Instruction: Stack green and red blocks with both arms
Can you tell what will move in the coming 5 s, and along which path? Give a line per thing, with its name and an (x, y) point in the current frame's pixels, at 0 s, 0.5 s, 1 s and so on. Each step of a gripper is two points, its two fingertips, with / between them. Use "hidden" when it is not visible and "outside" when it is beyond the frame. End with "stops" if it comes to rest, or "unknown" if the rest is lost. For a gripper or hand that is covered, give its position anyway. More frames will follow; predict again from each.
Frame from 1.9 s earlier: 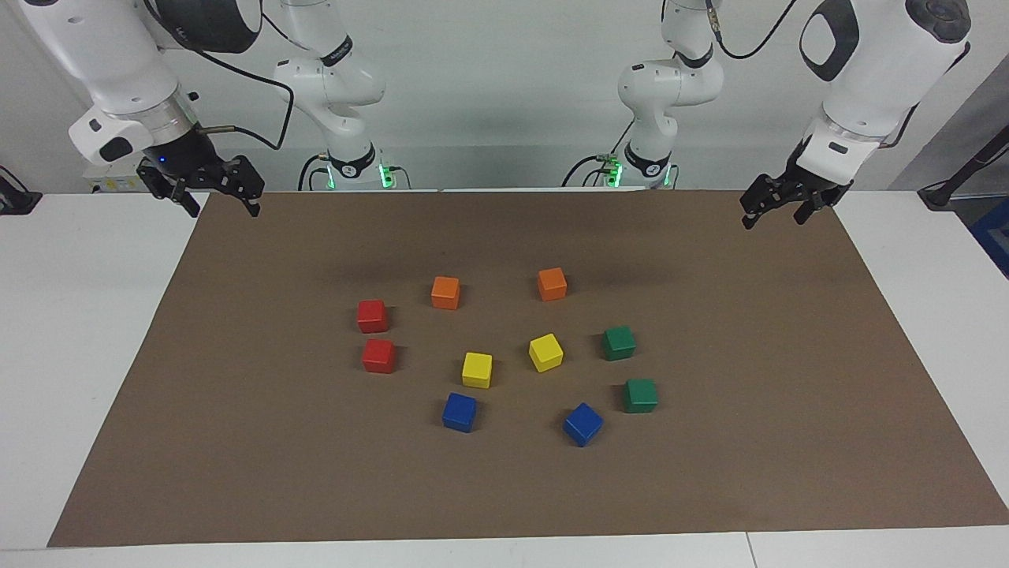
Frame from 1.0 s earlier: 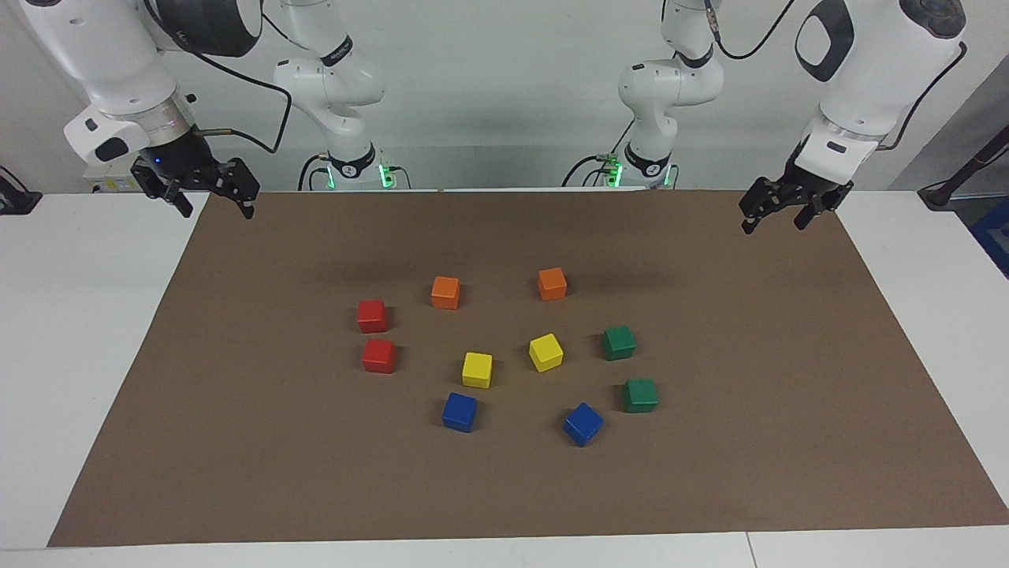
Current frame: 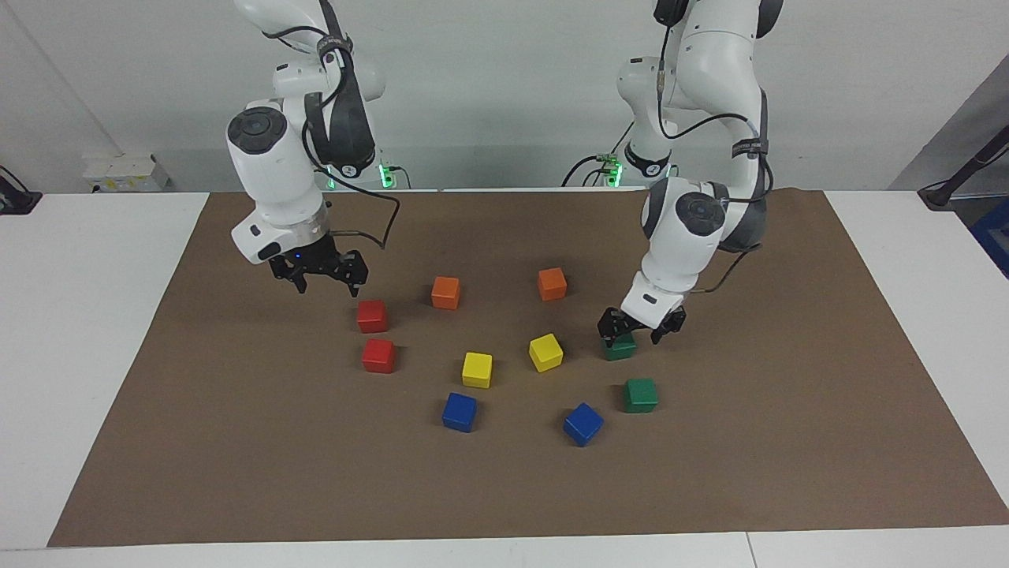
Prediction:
red block: (372, 316) (372, 316) (372, 316) (372, 316) (373, 316) (364, 319) (298, 318) (256, 326) (249, 339) (254, 339) (257, 343)
green block: (618, 342) (618, 342) (618, 342) (617, 343) (634, 345) (707, 348) (768, 337) (796, 333) stops
robot's left gripper: (612, 344)/(654, 341) (599, 349)/(640, 344) (590, 344)/(629, 338) (594, 349)/(623, 344) (608, 354)/(631, 350) (718, 349)/(742, 345) (785, 333)/(808, 331) (774, 339)/(797, 337) (770, 338)/(811, 337) (748, 346)/(796, 345) (663, 372)/(710, 373)
robot's right gripper: (303, 289)/(351, 293) (332, 310)/(377, 314) (341, 317)/(385, 320) (352, 319)/(394, 321) (356, 319)/(393, 321) (359, 318)/(383, 320) (254, 316)/(283, 316) (223, 339)/(251, 338) (238, 340)/(265, 339) (240, 343)/(266, 342) (239, 346)/(272, 345)

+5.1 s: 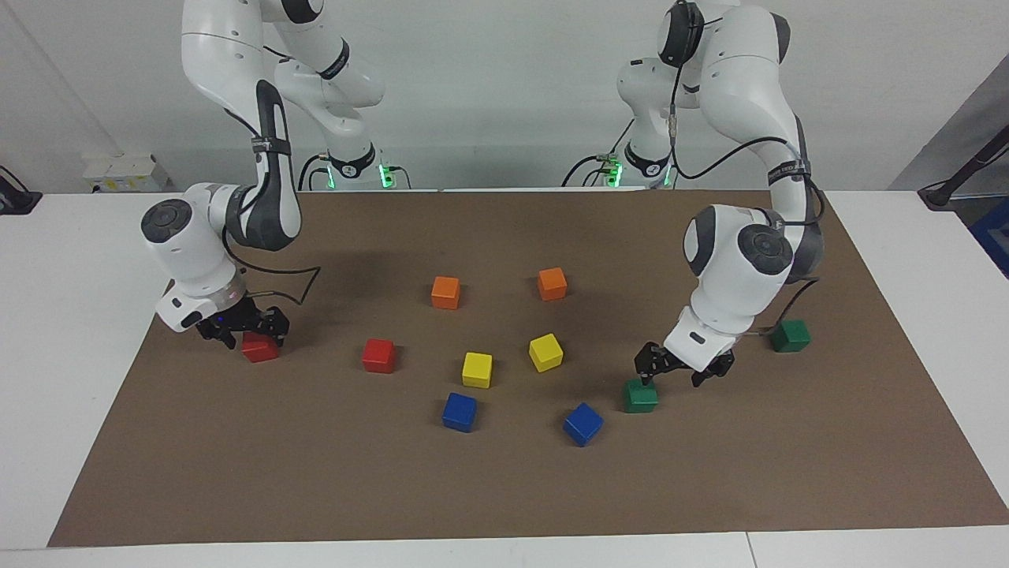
red block: (378, 355) (378, 355) (378, 355) (378, 355) (378, 355) (355, 349) (305, 336) (282, 330) (244, 328) (234, 330) (244, 330)
green block: (640, 394) (640, 394) (640, 394) (648, 396) (688, 386) (754, 363) (805, 340) (816, 334) stops
robot's left gripper: (649, 381)/(696, 382) (631, 398)/(677, 399) (622, 406)/(666, 406) (629, 408)/(654, 408) (673, 402)/(698, 399) (797, 350)/(824, 350) (807, 344)/(834, 347) (795, 339)/(822, 343) stops
robot's right gripper: (232, 345)/(275, 343) (240, 335)/(289, 334) (320, 331)/(366, 339) (346, 348)/(389, 356) (351, 351)/(393, 360) (361, 354)/(394, 360) (322, 340)/(349, 342) (227, 321)/(257, 319) (218, 328)/(248, 325) (226, 329)/(254, 325) (230, 330)/(258, 325)

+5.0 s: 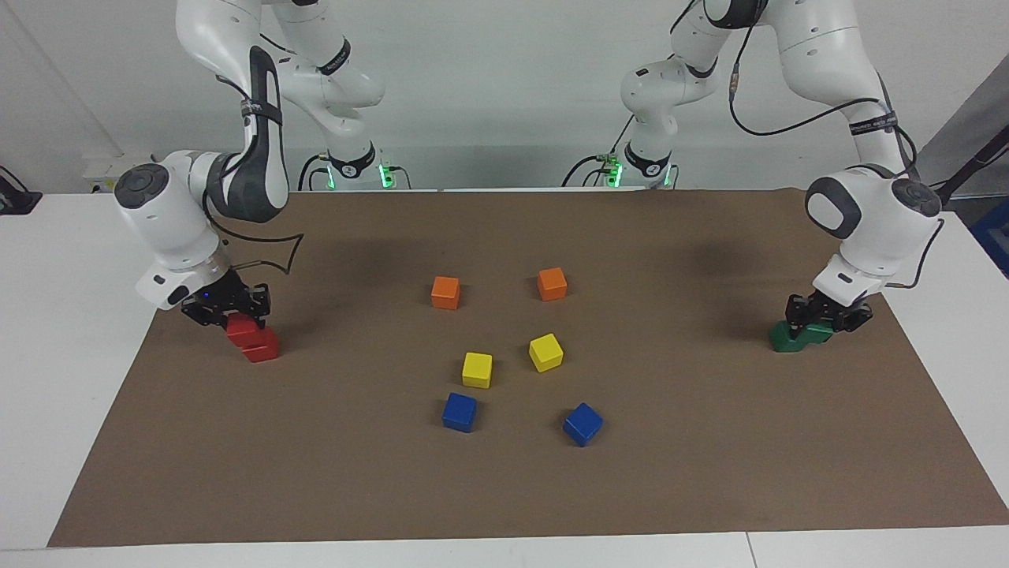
robot's left gripper: (796, 336)/(822, 339) (785, 331)/(830, 337) (796, 327)/(843, 333) (823, 297)/(873, 303) (800, 273)/(849, 268) (791, 254)/(841, 249) (776, 249)/(826, 245) (762, 217)/(811, 214) (756, 199)/(805, 196) stops
robot's right gripper: (230, 330)/(258, 325) (229, 331)/(257, 326) (231, 331)/(259, 326) (233, 330)/(261, 326) (233, 331)/(260, 326) (233, 332)/(261, 328) (226, 331)/(267, 324) (215, 330)/(264, 322) (202, 283)/(257, 279) (194, 228)/(251, 225) (199, 225)/(257, 222)

